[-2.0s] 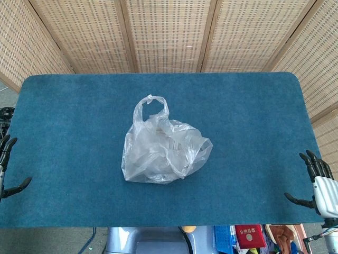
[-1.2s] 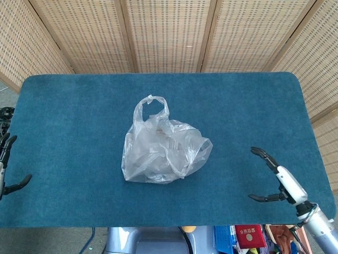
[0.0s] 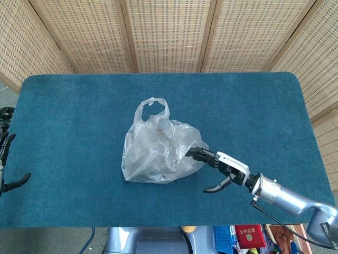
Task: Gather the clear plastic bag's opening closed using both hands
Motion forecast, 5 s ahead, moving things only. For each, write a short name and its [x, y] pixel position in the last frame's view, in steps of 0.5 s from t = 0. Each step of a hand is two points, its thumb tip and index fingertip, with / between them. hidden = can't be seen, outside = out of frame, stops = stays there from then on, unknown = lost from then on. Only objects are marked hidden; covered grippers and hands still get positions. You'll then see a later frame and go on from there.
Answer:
left robot hand: [30, 173]/[15, 134] [31, 173]/[16, 134] [32, 173]/[17, 134] [33, 173]/[18, 134] [33, 173]/[18, 134] [33, 173]/[20, 134] [36, 167]/[24, 128] [51, 142]/[44, 104] [90, 118]/[100, 88] [146, 116]/[167, 95] [166, 117]/[182, 105]
right robot hand: [203, 191]/[185, 155] [191, 182]/[172, 155] [186, 159]/[163, 142] [187, 140]/[172, 131] [187, 135]/[172, 122] [191, 132]/[176, 142] [186, 149]/[189, 164] [199, 158]/[208, 173] [204, 168]/[214, 180] [203, 164]/[214, 175] [205, 159]/[215, 171]

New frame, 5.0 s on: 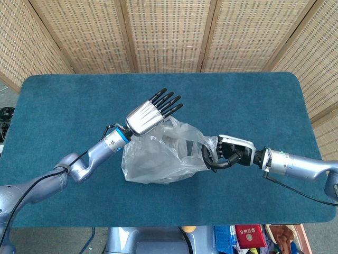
clear plastic bag: [164, 151] [164, 151] [165, 152] [165, 152] [165, 152] [165, 151] [166, 150] [167, 150] [168, 150] [172, 153] [171, 151]
left robot hand: [166, 117]/[182, 105] [145, 113]/[166, 97] [165, 121]/[177, 110] [174, 116]/[178, 109] [157, 120]/[157, 123] [126, 130]/[130, 124] [133, 134]/[143, 115] [142, 131]/[154, 109] [154, 127]/[171, 106] [178, 121]/[181, 120] [166, 117]/[168, 118]
right robot hand: [205, 159]/[215, 171] [205, 160]/[215, 173] [206, 161]/[217, 175] [208, 163]/[218, 176] [207, 165]/[217, 177] [208, 164]/[217, 176] [210, 163]/[219, 175] [212, 163]/[220, 175] [214, 164]/[223, 176] [221, 169]/[229, 180] [218, 172]/[226, 183]

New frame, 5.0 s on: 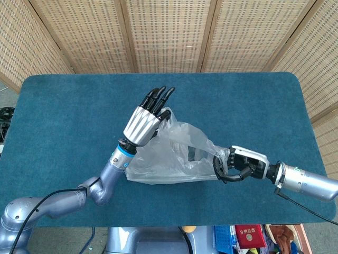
clear plastic bag: [171, 151] [169, 150] [166, 148] [165, 147] [166, 147] [167, 147] stops
left robot hand: [166, 117]/[168, 118] [139, 130]/[146, 126] [141, 132]/[145, 133] [155, 129]/[159, 125] [169, 122]/[177, 105] [177, 119]/[187, 94] [181, 117]/[191, 92] [186, 116]/[200, 93] [188, 116]/[200, 91] [184, 113]/[193, 85] [181, 110]/[189, 81]
right robot hand: [218, 172]/[226, 183] [216, 164]/[222, 176] [209, 146]/[199, 151] [203, 146]/[187, 143] [202, 153]/[183, 139] [199, 157]/[182, 139] [197, 154]/[179, 139] [194, 157]/[176, 142] [190, 155]/[173, 141] [186, 154]/[169, 142] [185, 154]/[169, 143]

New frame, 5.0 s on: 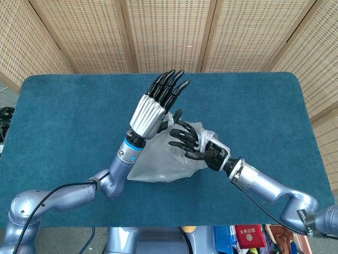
left robot hand: [181, 110]/[189, 81] [183, 114]/[192, 85] [183, 113]/[191, 84] [184, 116]/[192, 87] [185, 120]/[193, 90] [183, 122]/[191, 92] [168, 131]/[184, 89] [164, 132]/[173, 88] [151, 125]/[151, 78] [107, 106]/[91, 57] [88, 101]/[67, 52]
right robot hand: [185, 154]/[169, 143] [185, 151]/[168, 141] [184, 152]/[167, 149] [185, 158]/[168, 155] [187, 165]/[171, 162] [190, 167]/[172, 164] [192, 166]/[173, 163] [197, 164]/[178, 162] [201, 161]/[182, 159] [203, 150]/[187, 144] [199, 144]/[186, 134]

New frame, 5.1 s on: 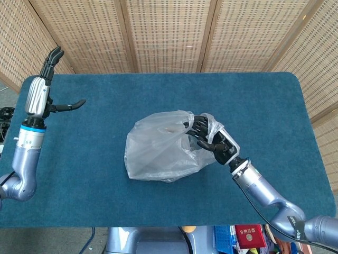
left robot hand: [86, 100]/[63, 52] [77, 107]/[56, 61] [60, 122]/[38, 81] [40, 143]/[17, 105] [43, 150]/[21, 114] stops
right robot hand: [198, 142]/[186, 133] [198, 135]/[184, 128] [198, 131]/[184, 121] [193, 126]/[180, 118] [184, 132]/[169, 126] [168, 143]/[161, 141] [164, 138]/[154, 136] [165, 126]/[149, 123] [167, 119]/[156, 115] [164, 115]/[152, 119] [156, 106]/[174, 130]

